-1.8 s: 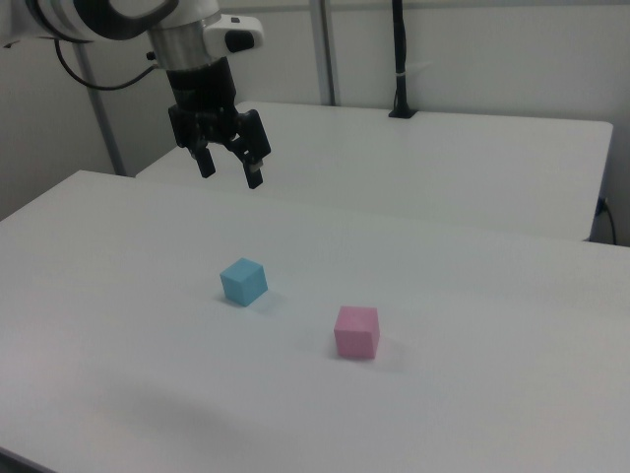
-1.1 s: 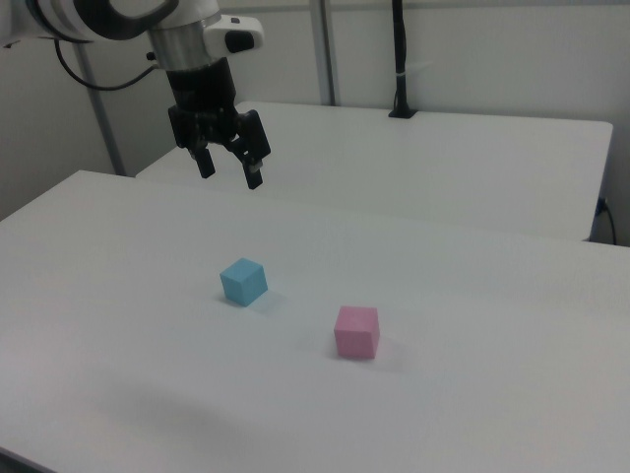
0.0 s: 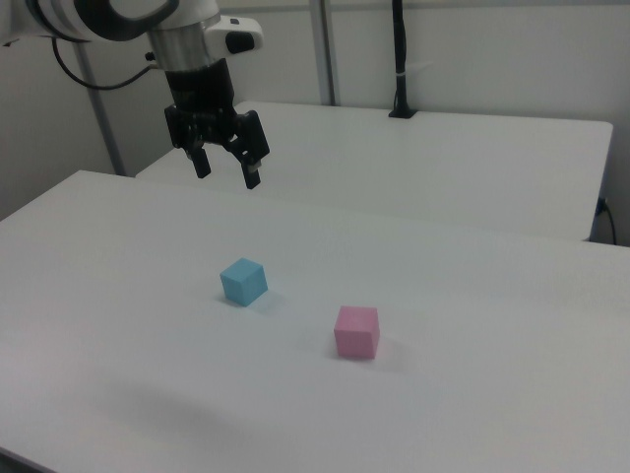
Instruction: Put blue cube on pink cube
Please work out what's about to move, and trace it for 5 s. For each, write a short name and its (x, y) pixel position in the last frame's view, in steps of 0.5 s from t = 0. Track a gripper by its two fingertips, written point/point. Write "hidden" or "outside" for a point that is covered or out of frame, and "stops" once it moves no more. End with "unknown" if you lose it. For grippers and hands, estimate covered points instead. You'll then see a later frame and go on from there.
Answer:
blue cube: (244, 282) (244, 282) (244, 282) (244, 282) (244, 282) (244, 282) (244, 282) (244, 282) (244, 281) (248, 269) (251, 256)
gripper: (253, 186)/(208, 177) (254, 187)/(208, 178) (253, 188)/(207, 179) (252, 193)/(207, 183) (253, 194)/(209, 176) (249, 217)/(211, 199) (245, 249)/(213, 234) (250, 271)/(220, 259) (254, 283)/(225, 273) (250, 285)/(232, 278) (261, 262)/(242, 257)

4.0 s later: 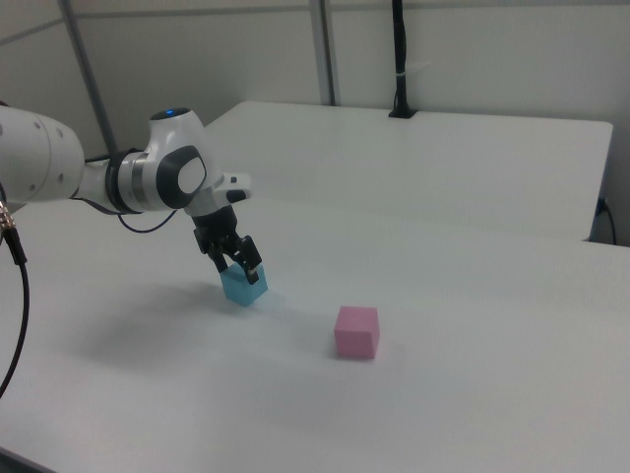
blue cube: (244, 282) (248, 269) (251, 257) (269, 251) (296, 248) (327, 246) (353, 244) (359, 275) (356, 287) (353, 298) (352, 304)
gripper: (254, 282)/(225, 272) (251, 286)/(231, 279) (261, 263)/(242, 257) (275, 254)/(250, 252) (313, 248)/(283, 249) (346, 245)/(313, 247) (373, 245)/(339, 248) (378, 276)/(346, 278) (377, 291)/(346, 292) (373, 301)/(343, 300) (377, 301)/(331, 300)

